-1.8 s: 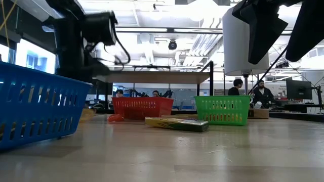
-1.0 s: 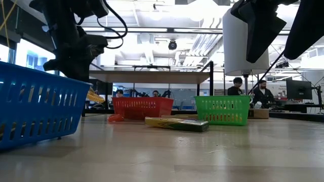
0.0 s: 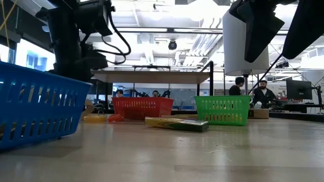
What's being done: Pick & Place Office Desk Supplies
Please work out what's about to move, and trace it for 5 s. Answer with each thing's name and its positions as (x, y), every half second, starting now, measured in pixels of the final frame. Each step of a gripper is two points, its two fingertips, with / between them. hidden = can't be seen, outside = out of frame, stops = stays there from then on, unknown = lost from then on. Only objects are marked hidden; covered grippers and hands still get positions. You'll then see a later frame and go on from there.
large tan rubber band: (81, 110) (62, 73) (43, 36) (31, 9) (47, 22) (57, 31) (45, 49) (39, 67) (38, 84) (41, 90) (43, 91)
robot's left gripper: (81, 106)/(81, 106) (103, 55)/(103, 55) outside outside outside outside (4, 20)/(4, 20) outside outside outside/(1, 92) (8, 51)/(14, 38)
robot's right gripper: (284, 58)/(249, 61) (283, 58)/(249, 61) (293, 53)/(253, 59) (308, 41)/(258, 54) (323, 28)/(261, 48) outside/(262, 47) outside/(261, 46) outside/(266, 43) outside/(266, 43) outside/(271, 59) outside/(270, 63)

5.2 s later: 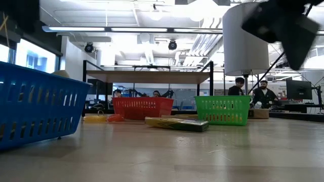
purple coil keychain: hidden hidden hidden hidden hidden hidden (310, 72) (247, 58) (224, 78) (222, 102) (223, 116)
robot's left gripper: (30, 33)/(33, 21) (71, 15)/(69, 9) (72, 17)/(68, 11) (66, 14)/(62, 8) (62, 7)/outside (78, 15)/(76, 10) (74, 18)/(71, 12) (61, 11)/(57, 4) (40, 3)/outside (31, 1)/outside (32, 1)/outside
robot's right gripper: outside/(297, 68) outside/(288, 78) outside/(309, 77) outside outside outside outside (238, 46)/(238, 46) (216, 67)/(216, 67) (217, 93)/(217, 93) (214, 99)/(218, 99)

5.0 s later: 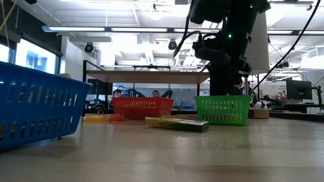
robot's left gripper: (32, 1)/outside (30, 1)/outside outside outside outside (39, 3)/outside (42, 2)/outside stops
robot's right gripper: (214, 99)/(218, 99) (185, 50)/(191, 55) (226, 57)/(215, 68) (236, 106)/(228, 99) (232, 134)/(228, 127) (210, 145)/(214, 139) (207, 143)/(211, 137) (209, 146)/(213, 140) (206, 148)/(212, 141) (208, 150)/(214, 144) (210, 152)/(214, 142)

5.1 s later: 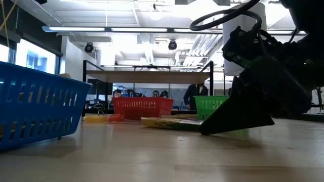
yellow and green pencil box: (174, 124) (174, 124) (174, 124) (171, 124) (161, 117) (139, 73) (138, 68) (142, 92) (142, 106) (142, 114) (142, 114)
robot's left gripper: (43, 1)/outside (43, 1)/outside (44, 1)/outside (46, 1)/outside outside outside outside outside outside outside outside
robot's right gripper: (210, 152)/(214, 142) (207, 148)/(213, 139) (193, 144)/(199, 135) (189, 145)/(193, 138) (176, 124)/(179, 120) (147, 72)/(152, 71) (145, 69)/(150, 67) (151, 90)/(156, 90) (152, 89)/(158, 88) (149, 74)/(154, 72) (172, 36)/(177, 35)

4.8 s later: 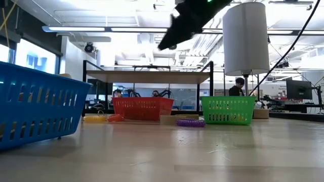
robot's right gripper: (158, 48)/(163, 46) (195, 30)/(198, 34) (208, 24)/(211, 34) (209, 26)/(213, 37) (219, 25)/(220, 37) (213, 31)/(215, 43) stops

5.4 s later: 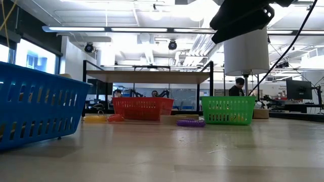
large tan rubber band: (44, 93) (44, 93) (44, 93) (44, 93) (44, 93) (43, 94) (43, 96) (42, 99) stops
purple coil keychain: (191, 123) (191, 123) (191, 123) (191, 123) (191, 123) (191, 123) (191, 123) (191, 123) (191, 123) (192, 123) (197, 124)
large tan rubber band: hidden hidden (3, 29) hidden (14, 18) (17, 42) (19, 57) hidden hidden hidden hidden
robot's left gripper: outside outside outside outside outside outside outside outside (13, 30)/outside (8, 10)/outside (19, 15)/(4, 5)
robot's right gripper: (212, 29)/(214, 42) (212, 29)/(213, 41) (213, 29)/(214, 41) (213, 29)/(214, 41) (213, 30)/(213, 40) (213, 29)/(213, 40) (212, 27)/(212, 39) (213, 27)/(212, 39) (188, 89)/(194, 87) (183, 120)/(193, 116) (189, 126)/(196, 124)

